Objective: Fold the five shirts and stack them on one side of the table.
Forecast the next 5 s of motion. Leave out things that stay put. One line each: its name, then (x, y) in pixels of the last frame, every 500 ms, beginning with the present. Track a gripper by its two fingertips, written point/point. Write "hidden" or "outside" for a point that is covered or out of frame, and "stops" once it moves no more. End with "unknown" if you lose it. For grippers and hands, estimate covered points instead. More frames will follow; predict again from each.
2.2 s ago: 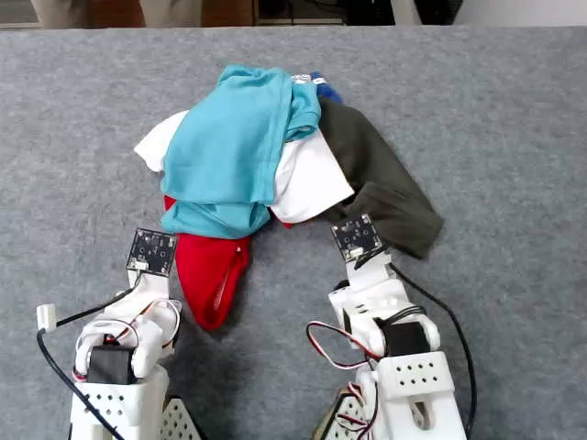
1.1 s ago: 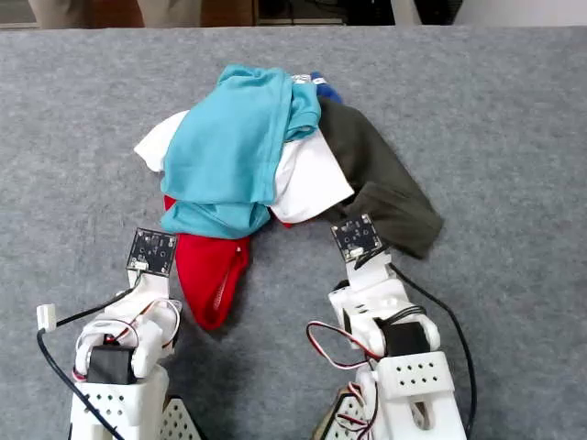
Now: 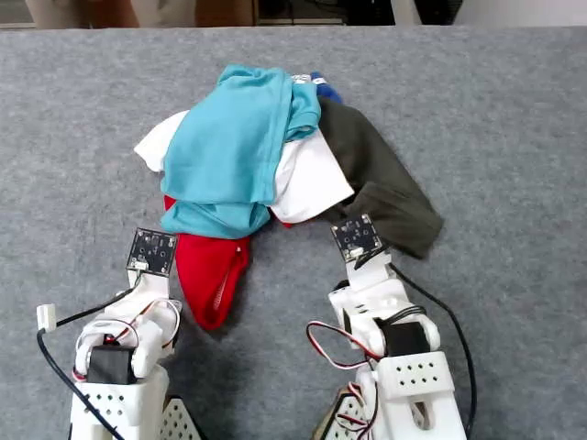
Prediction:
teal shirt: (235, 148) (235, 148) (235, 148) (235, 148) (234, 149) (231, 151) (229, 153) (230, 137) (343, 97) (496, 139) (476, 236)
left gripper: (160, 310)/(152, 308) (160, 310)/(152, 308) (160, 310)/(152, 308) (160, 310)/(152, 308) (160, 310)/(152, 308) (160, 310)/(152, 308) (160, 310)/(152, 308) (160, 310)/(152, 308) (160, 310)/(152, 308) (171, 286)/(146, 283) (210, 226)/(156, 222)
right gripper: (349, 286)/(356, 283) (349, 286)/(356, 283) (349, 286)/(356, 283) (349, 286)/(356, 283) (332, 267)/(340, 264) (291, 221)/(302, 215) (250, 175)/(263, 167) (237, 117)/(249, 109) (369, 62)/(379, 59) (530, 106)/(540, 109) (495, 204)/(504, 207)

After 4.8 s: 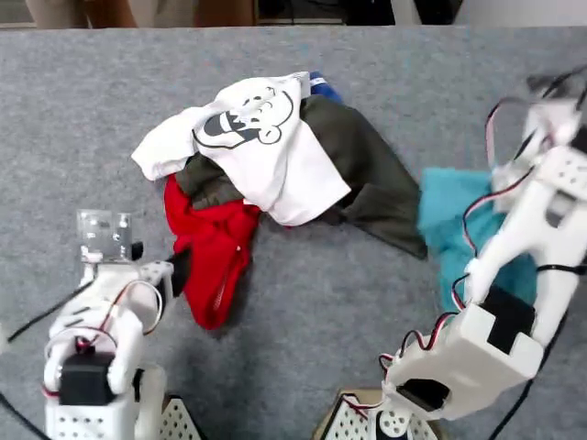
teal shirt: (481, 235) (470, 239) stops
white printed shirt: (254, 145) (254, 145) (249, 139) (198, 128) (119, 115) (56, 111) (61, 140) (61, 153) (61, 154) (61, 154) (66, 170)
dark olive shirt: (328, 174) (328, 174) (326, 171) (273, 164) (186, 157) (114, 156) (94, 179) (84, 190) (83, 191) (83, 191) (95, 192)
blue printed shirt: (279, 136) (279, 136) (279, 136) (279, 136) (279, 136) (279, 136) (279, 136) (279, 136) (280, 137) (264, 117) (151, 112)
red shirt: (218, 231) (218, 231) (222, 229) (219, 224) (210, 219) (204, 214) (205, 214) (205, 214) (205, 214) (194, 182) (57, 105)
left gripper: (188, 249)/(138, 246) (244, 192)/(185, 185) (275, 152)/(222, 147) (225, 134)/(188, 132) (131, 122)/(109, 123) (69, 112)/(49, 117) (130, 115)/(66, 125) (211, 144)/(148, 145) (232, 158)/(209, 154) (180, 102)/(167, 101) (20, 53)/(9, 57)
right gripper: (510, 194)/(519, 198) (473, 219)/(482, 222) (459, 229)/(468, 231) stops

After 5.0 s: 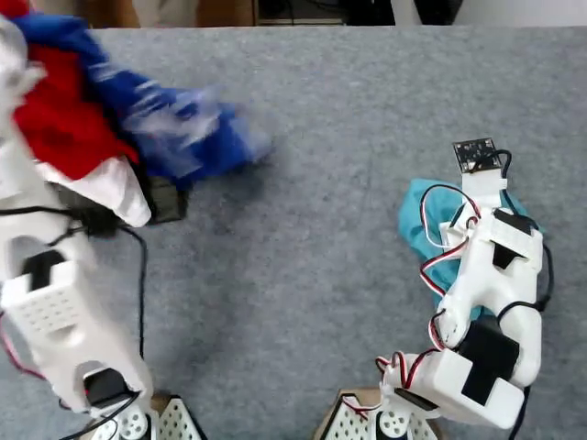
teal shirt: (466, 240) (466, 240) (466, 240) (466, 240) (466, 240) (460, 241) (371, 203) (305, 174) (374, 215) (380, 215) (380, 215)
white printed shirt: (66, 170) (66, 174) (68, 176) (63, 177) (45, 186) (41, 197) hidden hidden hidden hidden hidden
blue printed shirt: (151, 112) (99, 143) (108, 147) (101, 148) (75, 152) (58, 166) (74, 166) stops
red shirt: (57, 105) (13, 172) (16, 183) (16, 182) (7, 183) hidden (9, 197) hidden (13, 202) stops
left gripper: (20, 53)/(9, 57) outside (40, 124)/(6, 137) (120, 155)/(78, 155) (42, 147)/(31, 151) (24, 169)/(7, 174) (84, 185)/(25, 188) (122, 205)/(64, 205) (220, 235)/(171, 225) (319, 253)/(281, 242) (327, 266)/(295, 255)
right gripper: (457, 229)/(466, 231) (457, 229)/(466, 231) (456, 229)/(465, 231) (456, 229)/(465, 231) (455, 229)/(464, 231) (440, 222)/(449, 223) (356, 167)/(365, 164) (334, 153)/(343, 150) (411, 212)/(420, 211) (429, 224)/(438, 224) (429, 224)/(438, 224)

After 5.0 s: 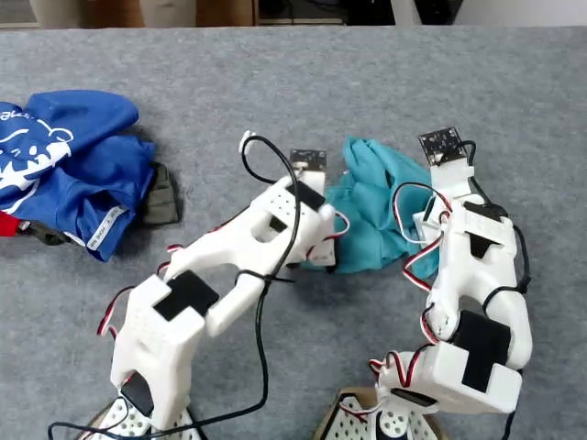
teal shirt: (380, 215) (378, 212) (362, 211) (317, 209) (224, 200) (121, 210) (123, 223) (130, 227) (155, 229) (256, 226) (324, 222)
left gripper: (327, 266)/(295, 255) (303, 247)/(296, 245) (247, 235)/(240, 232) (168, 206)/(160, 206) (90, 152)/(83, 156) outside (16, 184)/(8, 190) (35, 203)/(28, 208) (60, 210)/(52, 213) (136, 192)/(127, 192) (222, 182)/(208, 179)
right gripper: (429, 224)/(438, 224) (431, 224)/(442, 224) (440, 227)/(459, 227) (448, 226)/(471, 226) (424, 233)/(445, 231) (384, 248)/(403, 243) (268, 238)/(285, 224) (228, 208)/(244, 194) (260, 183)/(271, 177) (389, 180)/(397, 179) (471, 174)/(481, 176)

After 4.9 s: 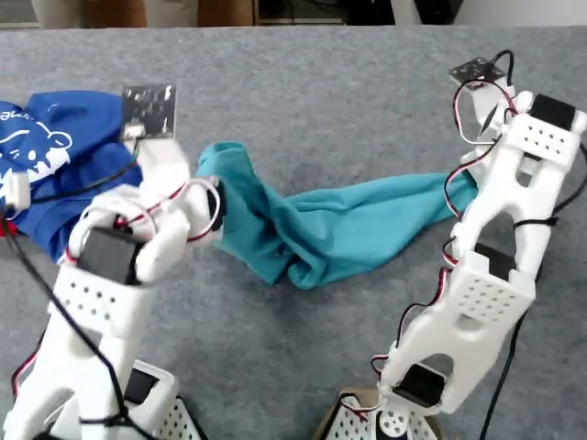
teal shirt: (321, 222) (332, 224) (334, 225) (335, 225) (336, 225) (232, 185) (200, 167) (277, 183) (354, 199) (388, 206) (389, 206)
left gripper: (213, 183)/(204, 181) (265, 176)/(228, 168) (290, 168)/(230, 162) (142, 195)/(86, 194) (57, 224)/(0, 225) (60, 229)/(1, 230) (80, 231)/(20, 229) (126, 225)/(65, 220) (171, 220)/(110, 211) (240, 199)/(181, 189) (261, 190)/(219, 183)
right gripper: (470, 176)/(477, 178) (472, 167)/(489, 166) (436, 166)/(457, 162) (320, 199)/(336, 183) (262, 214)/(270, 203) (190, 161)/(199, 151) (200, 142)/(209, 135) (333, 177)/(341, 174) (466, 212)/(473, 213) (526, 224)/(533, 228) (539, 218)/(552, 223)

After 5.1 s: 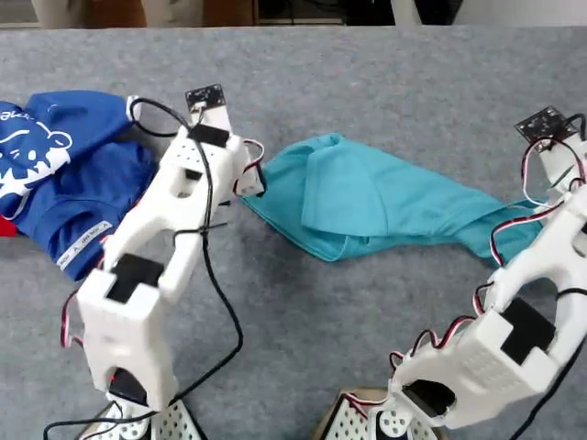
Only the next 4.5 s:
left gripper: (262, 189)/(224, 183) (259, 189)/(235, 185) (251, 191)/(243, 190) (247, 194)/(240, 193) (242, 195)/(235, 193) stops
right gripper: (541, 216)/(556, 222) (541, 216)/(558, 222) (491, 204)/(513, 204) (348, 197)/(369, 181) (308, 220)/(323, 196) (308, 224)/(321, 203) (316, 225)/(322, 218) (354, 203)/(361, 197) (393, 181)/(400, 177) (431, 159)/(438, 156)

